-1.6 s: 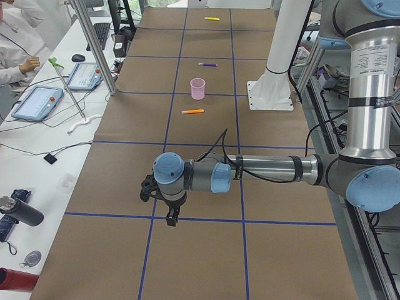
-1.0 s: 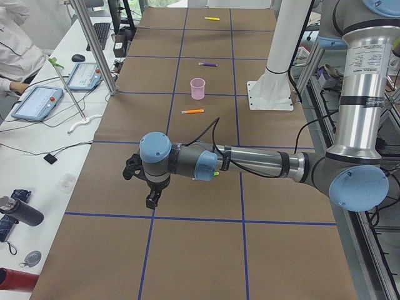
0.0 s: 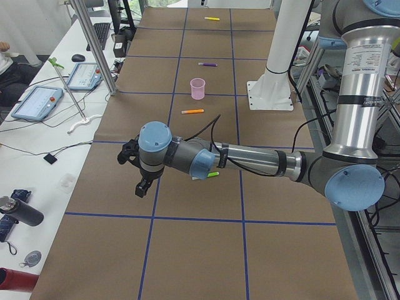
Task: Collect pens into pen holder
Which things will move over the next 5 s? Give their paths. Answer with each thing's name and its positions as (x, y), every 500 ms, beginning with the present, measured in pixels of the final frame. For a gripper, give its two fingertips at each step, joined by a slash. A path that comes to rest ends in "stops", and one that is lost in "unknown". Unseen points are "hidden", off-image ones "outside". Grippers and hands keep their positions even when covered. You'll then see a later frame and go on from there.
yellow pen: (212, 19) (212, 19) (212, 19) (212, 19) (212, 19) (212, 19) (212, 19) (212, 19) (212, 19) (212, 19) (203, 16)
robot's right gripper: (202, 6)/(202, 0) (204, 11)/(206, 6) (206, 14)/(209, 10) (207, 18)/(209, 14) (209, 19)/(210, 15) (209, 19)/(211, 16) (209, 20)/(211, 17) (210, 20)/(211, 17) (209, 20)/(210, 18) (209, 20)/(209, 19) (205, 19)/(205, 18)

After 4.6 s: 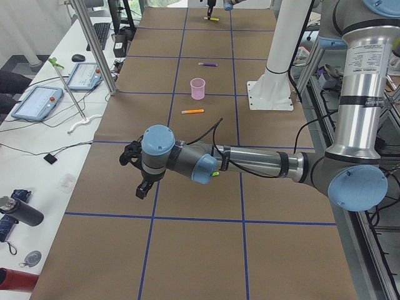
yellow pen: (212, 19) (200, 15) (187, 11) (178, 12) (178, 25) (185, 44) (194, 65) (195, 76) (197, 86) stops
robot's left gripper: (144, 194)/(157, 176) (144, 194)/(157, 175) (143, 193)/(157, 174) (140, 185)/(155, 168) (142, 177)/(158, 162) (144, 173)/(160, 158) (145, 172)/(160, 157) (145, 172)/(160, 157) (145, 172)/(160, 157) (151, 176)/(161, 158) (175, 192)/(179, 173)
robot's right gripper: (209, 20)/(209, 19) (202, 18)/(202, 17) (184, 10)/(184, 9) (173, 11)/(173, 10) (174, 24)/(173, 23) (182, 47)/(181, 46) (191, 64)/(190, 63) (192, 73)/(191, 71) (194, 76)/(192, 73) (188, 74)/(185, 68) (175, 59)/(176, 53)

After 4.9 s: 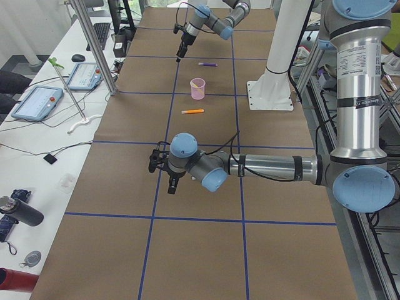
green pen: (206, 176) (206, 176) (206, 176) (206, 176) (206, 176) (204, 168) (193, 132) (179, 94) (184, 79) (191, 72) (193, 79)
robot's left gripper: (172, 190)/(176, 171) (188, 194)/(189, 176) (195, 189)/(195, 174) (197, 185)/(197, 175) (197, 182)/(197, 178) (196, 170)/(196, 167) (180, 129)/(181, 127) (169, 89)/(171, 87) (179, 65)/(180, 63) (183, 67)/(185, 65) (187, 68)/(188, 66)
robot's right gripper: (177, 62)/(177, 56) (173, 44)/(172, 38) (173, 29)/(171, 24) stops

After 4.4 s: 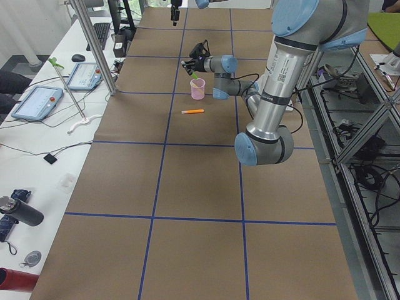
green pen: (190, 71) (193, 77) (195, 84) (198, 89) stops
robot's left gripper: (183, 66)/(185, 64) (186, 68)/(187, 66) (188, 68)/(190, 66) (190, 66)/(198, 55) (188, 72)/(196, 61) (183, 87)/(191, 76) (181, 98)/(186, 85) stops
robot's right gripper: (174, 27)/(172, 22) (174, 27)/(172, 21) (174, 27)/(172, 21) (173, 26)/(171, 21) (173, 28)/(173, 23) (178, 37)/(180, 32) (190, 51)/(192, 45) (200, 62)/(201, 56) (204, 66)/(205, 60) (205, 67)/(206, 63) (205, 67)/(205, 64)

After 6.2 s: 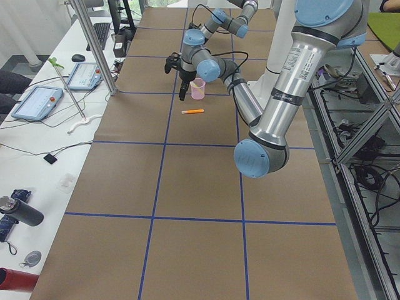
robot's left gripper: (182, 100)/(186, 88) (183, 103)/(187, 91) (183, 104)/(187, 92) (182, 105)/(186, 92) (182, 104)/(186, 92) (186, 101)/(190, 89) (188, 104)/(189, 93) (185, 110)/(185, 100) (188, 115)/(187, 107) (189, 115)/(188, 111) (189, 115)/(189, 111)
robot's right gripper: (185, 59)/(185, 58) (186, 60)/(186, 59) (187, 67)/(188, 66) (189, 71)/(190, 70) (190, 73)/(192, 68) (181, 68)/(184, 62) (171, 49)/(174, 43) (169, 30)/(170, 25) (170, 25)/(170, 19) stops

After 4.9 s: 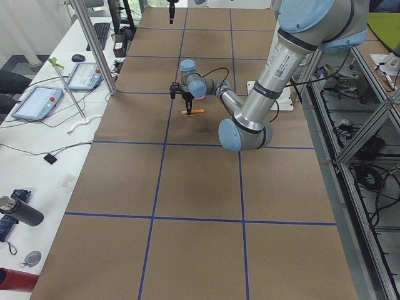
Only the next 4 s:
orange pen: (193, 112) (193, 112) (193, 112) (192, 109) (190, 97) (189, 88) (188, 80) (187, 72) (188, 71)
robot's left gripper: (189, 115)/(189, 111) (189, 115)/(189, 111) (190, 115)/(190, 111) (190, 115)/(190, 112) (188, 106)/(188, 104) (185, 77)/(186, 75) (181, 64)/(182, 61) (182, 66)/(184, 64) (186, 70)/(188, 68)

